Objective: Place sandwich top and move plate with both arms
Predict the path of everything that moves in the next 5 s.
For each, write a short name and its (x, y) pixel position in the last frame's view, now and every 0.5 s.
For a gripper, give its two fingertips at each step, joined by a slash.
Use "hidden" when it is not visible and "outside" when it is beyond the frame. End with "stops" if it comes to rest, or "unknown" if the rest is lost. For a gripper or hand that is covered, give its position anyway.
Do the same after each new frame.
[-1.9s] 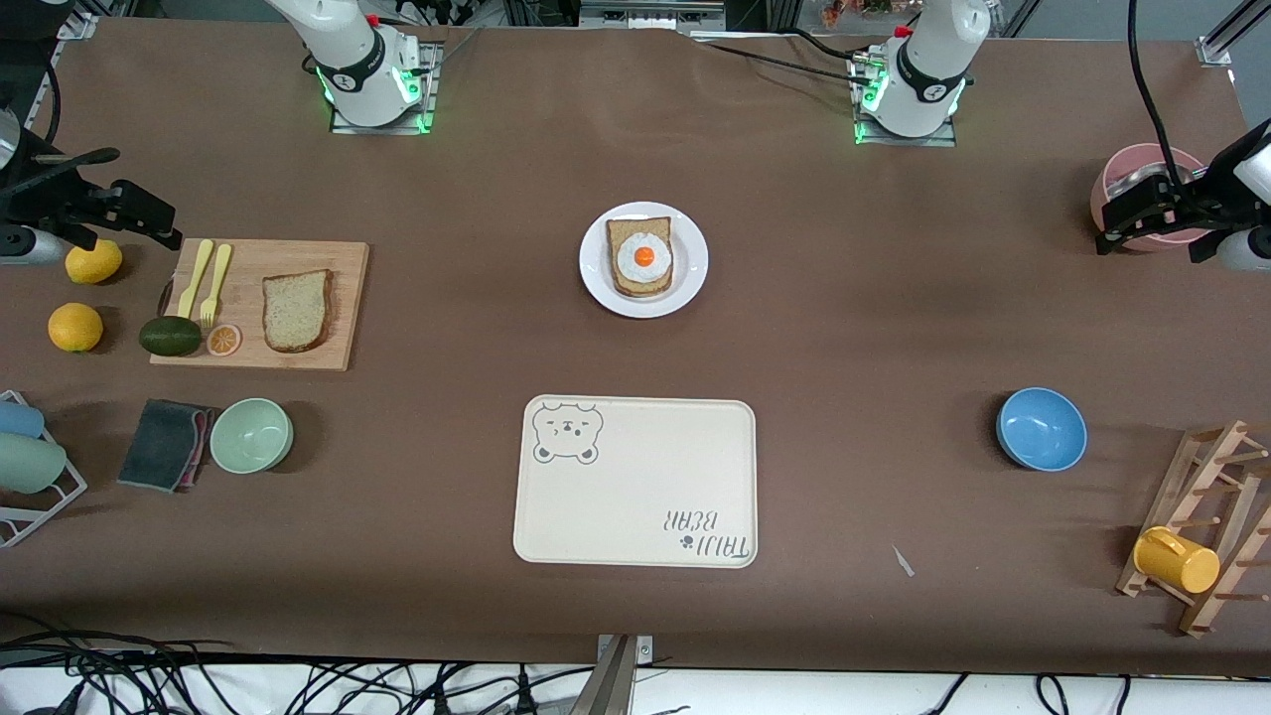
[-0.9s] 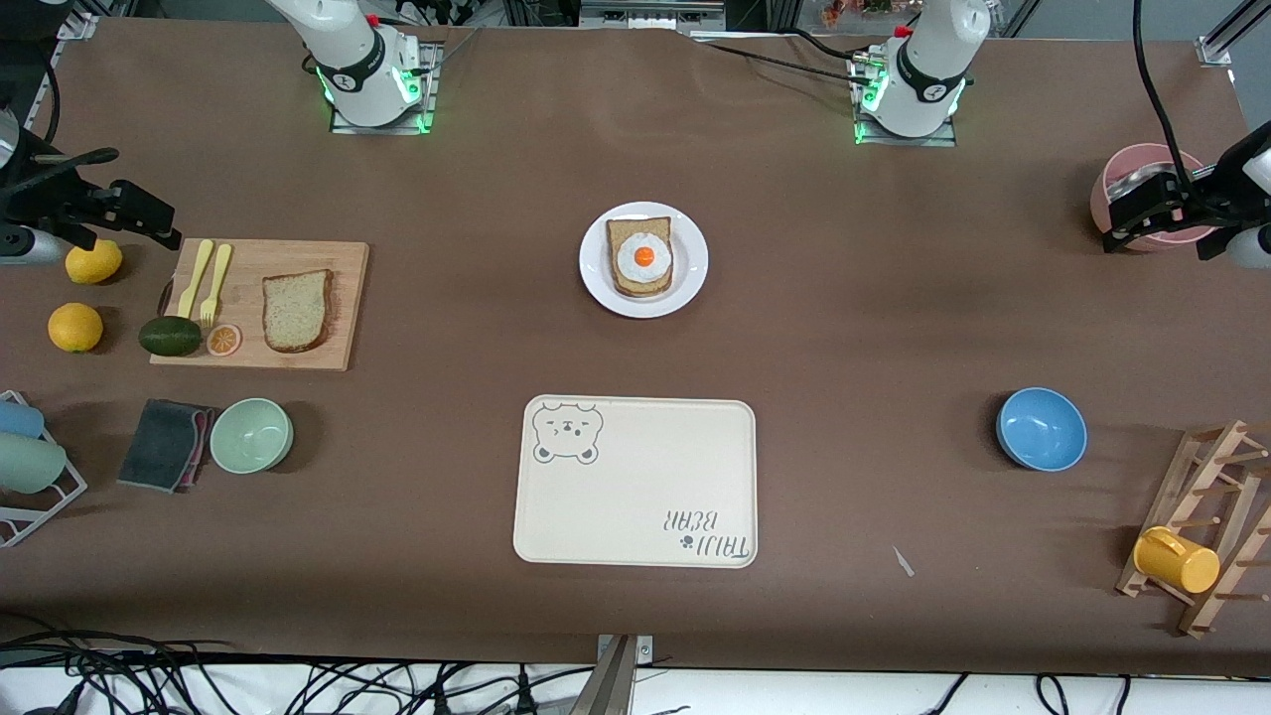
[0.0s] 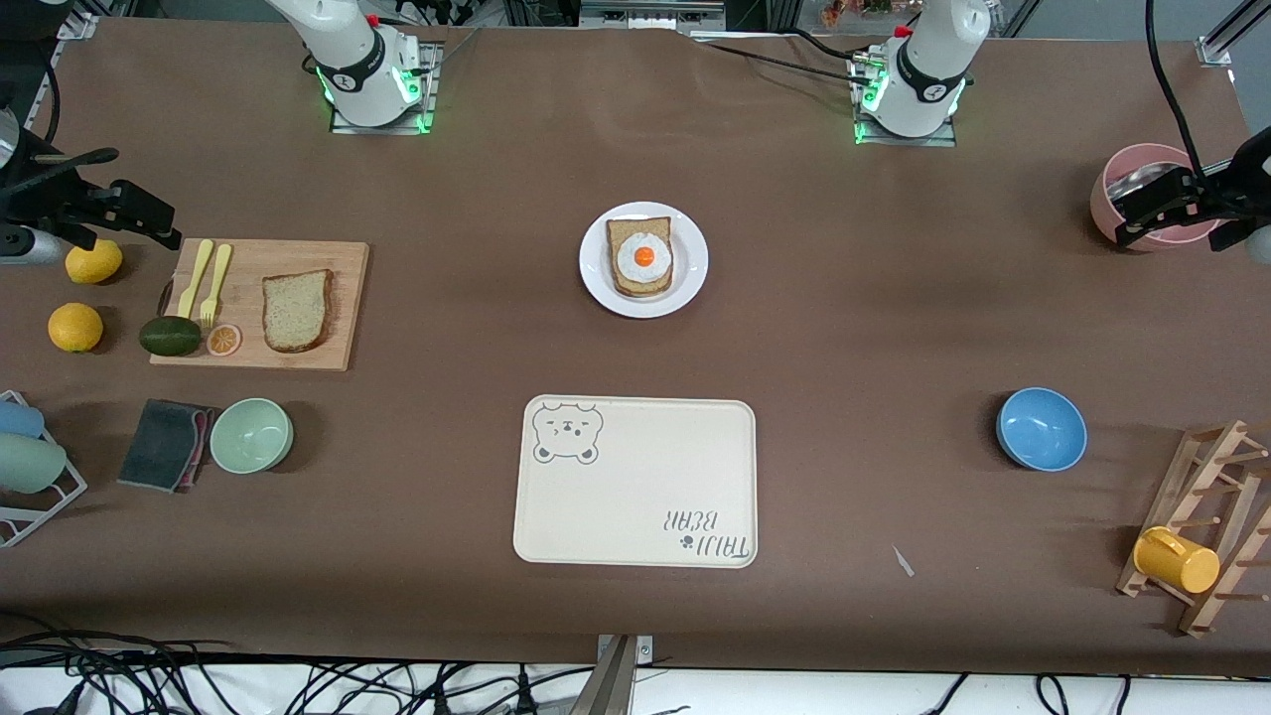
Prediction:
robot's left gripper: (1120, 237)/(1207, 242) (1121, 237)/(1208, 242) (1118, 237)/(1204, 242) (1085, 253)/(1168, 260) (1070, 265)/(1151, 271) (1074, 264)/(1155, 270) (1078, 262)/(1160, 268) (1088, 259)/(1173, 266) (1088, 267)/(1173, 273) (1081, 268)/(1165, 275) (1069, 276)/(1151, 283)
robot's right gripper: (97, 243)/(174, 243) (101, 242)/(178, 241) (138, 264)/(209, 263) (194, 299)/(265, 298) (256, 312)/(319, 320) (283, 324)/(335, 330) (294, 330)/(331, 334) (308, 334)/(319, 336) (312, 335)/(315, 336) (312, 336)/(314, 336) (301, 337)/(304, 337)

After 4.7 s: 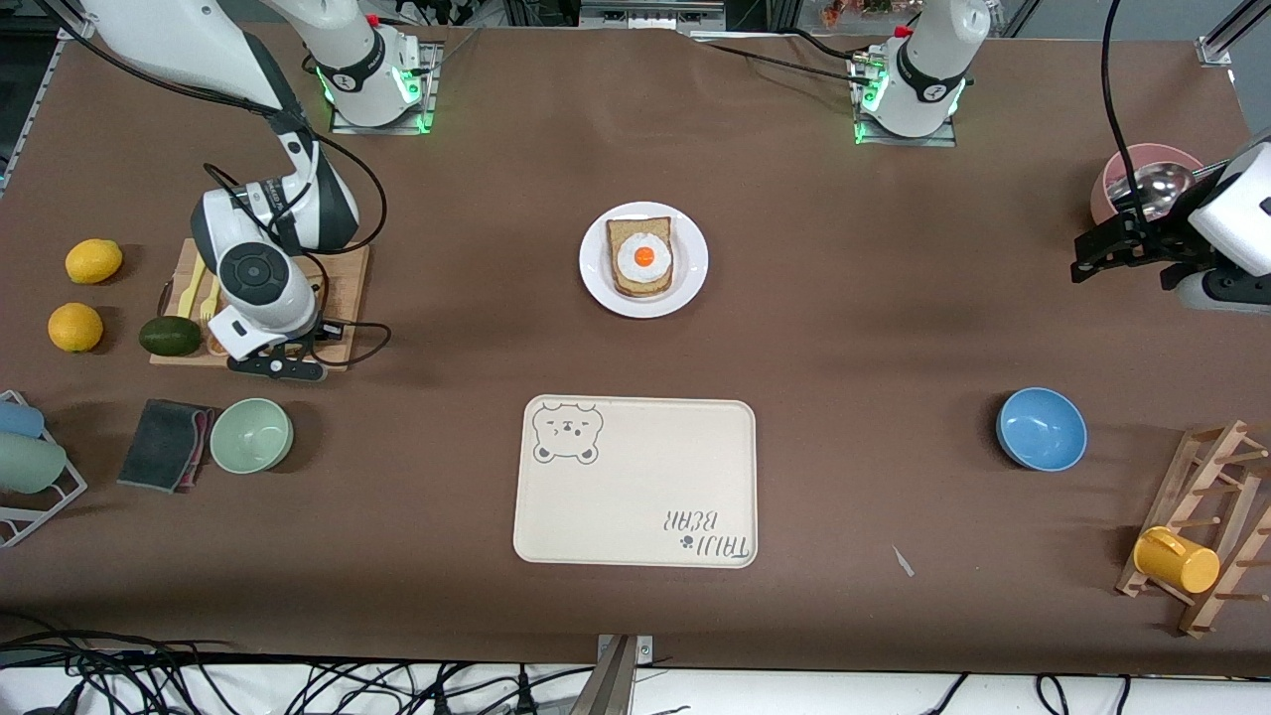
robot's left gripper: (1076, 274)/(1159, 281) (1069, 275)/(1151, 282) (1067, 277)/(1148, 284) (1066, 277)/(1147, 284) (1066, 277)/(1147, 284) (1066, 271)/(1147, 278) (1055, 267)/(1132, 276) (1045, 267)/(1121, 275) (1045, 267)/(1120, 274) (1019, 272)/(1090, 281) (943, 293)/(1000, 304)
robot's right gripper: (303, 338)/(305, 338) (319, 329)/(322, 330) (403, 302)/(405, 302) (534, 283)/(536, 284) (608, 265)/(610, 266) (640, 264)/(642, 265) (654, 266)/(656, 267) (630, 279)/(664, 291) (555, 298)/(612, 313) (393, 336)/(460, 343) (249, 332)/(321, 334)

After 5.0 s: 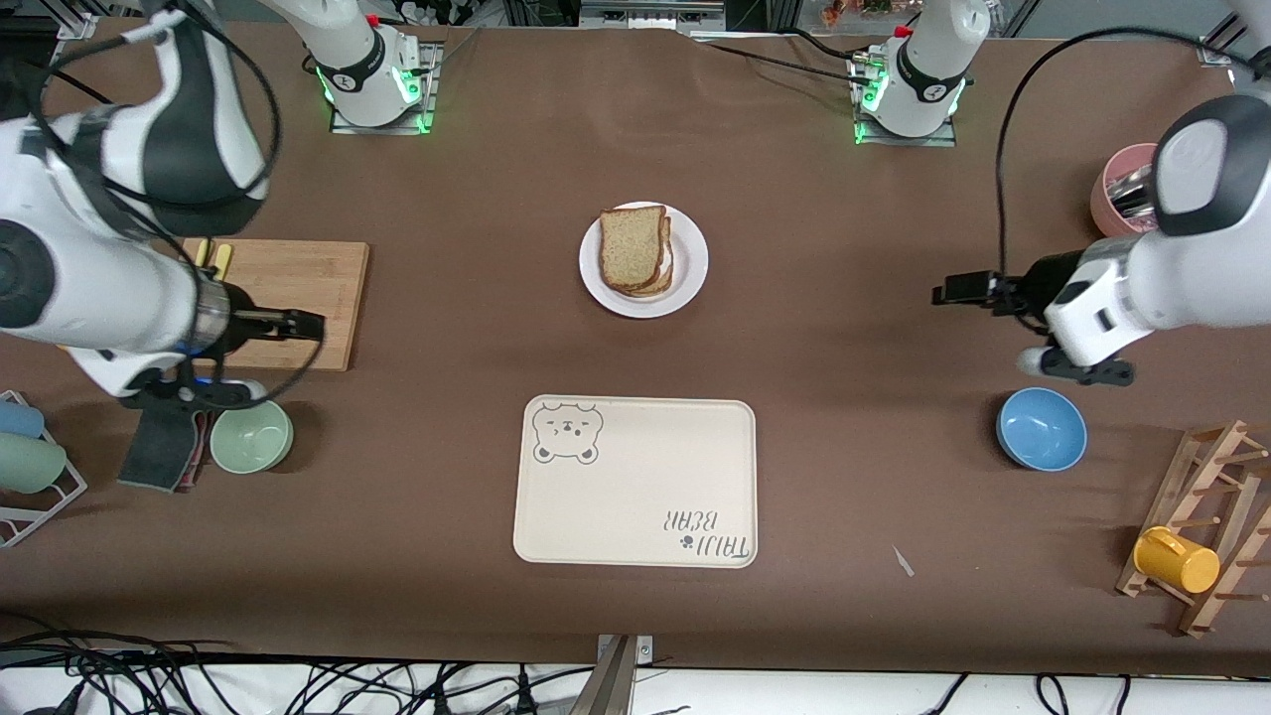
robot's left gripper: (938, 295)/(994, 306) (869, 322)/(917, 332) (838, 311)/(884, 322) (772, 298)/(812, 314) (756, 297)/(787, 307) (756, 297)/(786, 309) (743, 285)/(767, 300) (729, 274)/(752, 290) (714, 270)/(738, 286) (706, 267)/(729, 287) (696, 266)/(718, 283)
robot's right gripper: (243, 330)/(315, 332) (148, 308)/(216, 316) (81, 261)/(156, 271) (80, 247)/(154, 259) (105, 250)/(180, 258) stops

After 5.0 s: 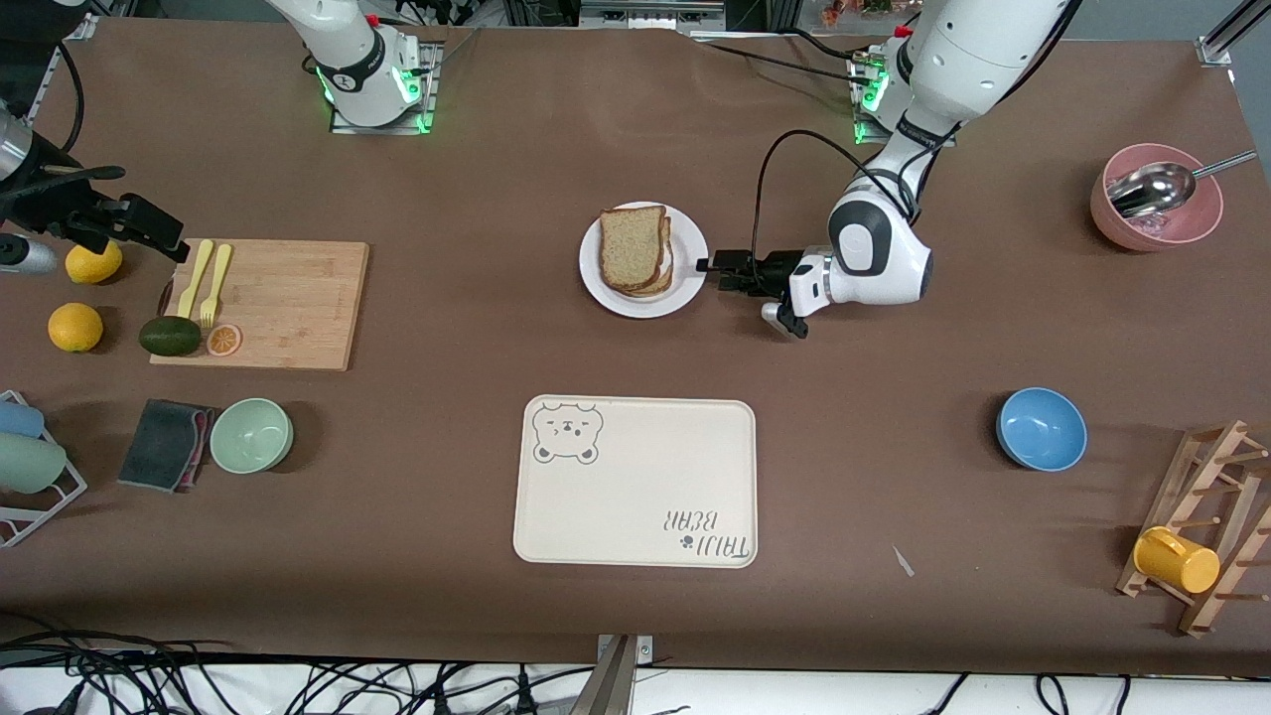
plain bread slice: (632, 246) (632, 246) (632, 246) (632, 246) (627, 248) (621, 256) (623, 274) (623, 313) (623, 376) (623, 441) (616, 471)
white round plate: (643, 260) (643, 260) (643, 260) (643, 260) (641, 260) (638, 263) (641, 278) (641, 317) (641, 378) (641, 440) (634, 468)
bread slice with fried egg: (641, 256) (641, 256) (641, 256) (641, 256) (639, 256) (636, 259) (638, 274) (637, 313) (636, 374) (635, 436) (628, 464)
robot's left gripper: (697, 266)/(718, 283) (693, 268)/(708, 281) (686, 266)/(699, 278) (684, 264)/(694, 273) (686, 269)/(690, 272) (687, 271)/(688, 272) (690, 281)/(691, 282) (699, 318)/(700, 319) (703, 386)/(704, 386) (696, 432)/(697, 433) (689, 461)/(689, 461)

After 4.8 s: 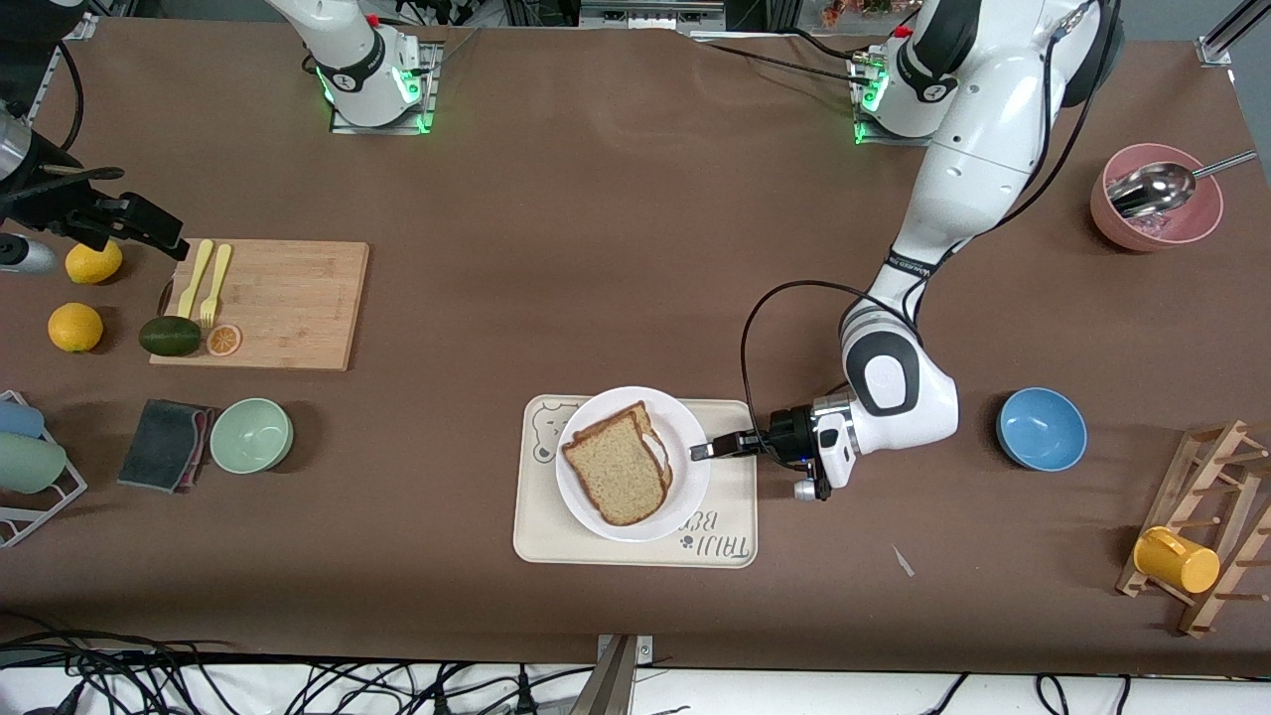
robot's left gripper: (690, 453)/(691, 453) (688, 468)/(689, 468) (688, 470)/(689, 470) (684, 471)/(689, 471) (693, 479)/(710, 478) (714, 475)/(731, 476) (788, 427)/(818, 440) (866, 360)/(916, 380) (949, 308)/(1016, 324) (1035, 276)/(1108, 288) (1070, 239)/(1149, 248)

